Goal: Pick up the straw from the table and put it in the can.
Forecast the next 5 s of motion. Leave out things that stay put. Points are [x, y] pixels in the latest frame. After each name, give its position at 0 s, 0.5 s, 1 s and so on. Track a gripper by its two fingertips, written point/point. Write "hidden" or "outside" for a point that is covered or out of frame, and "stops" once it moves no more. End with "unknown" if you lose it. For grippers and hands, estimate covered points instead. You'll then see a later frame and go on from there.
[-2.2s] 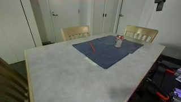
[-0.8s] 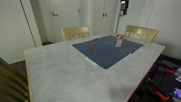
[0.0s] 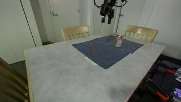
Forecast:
gripper: [109, 24]/[103, 23] [105, 28]/[98, 28] [99, 33]/[92, 33] [97, 33]/[89, 33] [98, 37]/[90, 37] [97, 42]/[90, 42] [95, 42]/[87, 42] [93, 42]/[86, 42] [94, 42]/[87, 43] [93, 43]/[88, 44] [94, 42]/[89, 43]

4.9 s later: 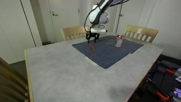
orange straw: [92, 47] [92, 47] [92, 47] [92, 47] [92, 47] [93, 47] [94, 45] [94, 42] [96, 36] [98, 30] [101, 25]
gripper: [94, 42]/[89, 43] [93, 42]/[89, 42] [92, 43]/[88, 43] [91, 43]/[88, 43] [91, 43]/[89, 44] [91, 44]/[90, 44] [91, 43]/[90, 43] [90, 39]/[90, 39] [91, 32]/[91, 32] [94, 26]/[93, 27] [96, 17]/[96, 17]

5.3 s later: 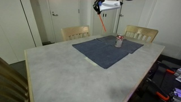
orange straw: [102, 22] [107, 22] [111, 22] [112, 22] [114, 20] [116, 19] [118, 21] [118, 22] [116, 24] [115, 25] [115, 25]
gripper: [98, 13]/[98, 13] [105, 12]/[104, 12] [111, 13]/[110, 13] [111, 13]/[110, 13] [111, 11]/[110, 11] [114, 10]/[113, 10] [118, 12]/[117, 12] [118, 13]/[117, 13] [118, 15]/[117, 15] [115, 16]/[114, 17] [114, 16]/[113, 16]

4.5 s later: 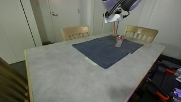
orange straw: [115, 25] [115, 25] [116, 24] [117, 23] [116, 25] [116, 26] [116, 26] [116, 25] [118, 25] [119, 26] [119, 27]
gripper: [114, 16]/[114, 17] [114, 16]/[113, 16] [114, 15]/[113, 15] [114, 15]/[114, 15] [115, 16]/[114, 16] [115, 18]/[114, 18] [115, 17]/[114, 17] [116, 15]/[115, 15] [117, 16]/[117, 17] [117, 18]/[116, 18] [117, 18]/[117, 19]

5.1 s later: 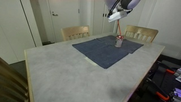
orange straw: [119, 27] [119, 27] [118, 27] [118, 27] [117, 29] [119, 29] [119, 29] [120, 32] [119, 34] stops
gripper: [117, 19]/[116, 19] [117, 18]/[116, 19] [117, 18]/[116, 18] [117, 17]/[116, 18] [116, 20]/[116, 20] [118, 19]/[117, 19] [118, 18]/[118, 19] [119, 20]/[119, 20] [120, 21]/[118, 22] [121, 19]/[114, 22] [120, 13]/[111, 17]

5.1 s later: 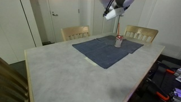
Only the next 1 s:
gripper: [119, 12]/[110, 17] [112, 11]/[103, 16] [105, 16]/[98, 20]

